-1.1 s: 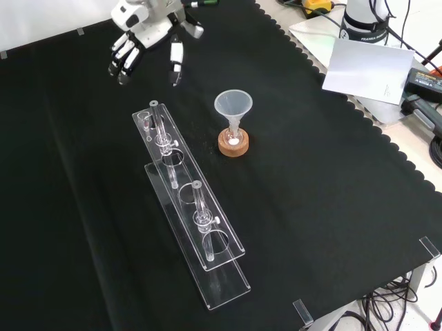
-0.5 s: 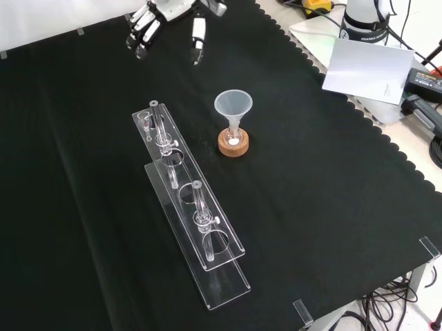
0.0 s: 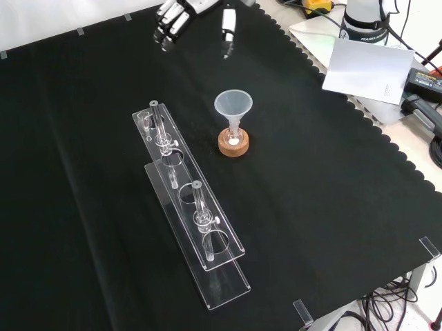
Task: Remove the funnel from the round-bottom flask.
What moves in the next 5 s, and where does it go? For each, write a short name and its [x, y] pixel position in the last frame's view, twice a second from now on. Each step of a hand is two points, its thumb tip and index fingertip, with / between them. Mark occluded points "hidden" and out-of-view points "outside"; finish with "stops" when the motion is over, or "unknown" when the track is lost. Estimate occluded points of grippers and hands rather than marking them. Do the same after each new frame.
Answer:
translucent plastic funnel: [233, 109] [233, 109] [233, 109] [233, 109] [233, 109] [233, 109] [233, 109] [233, 109] [234, 106] [235, 101] [236, 91]
white five-fingered robot hand: [225, 57]/[166, 50] [244, 69]/[183, 66] [264, 81]/[200, 82] [271, 94]/[209, 99] [269, 102]/[208, 106] [268, 106]/[208, 111] [266, 109]/[207, 114] [264, 111]/[208, 117] [261, 111]/[209, 115] [259, 107]/[210, 107] [261, 98]/[211, 96]

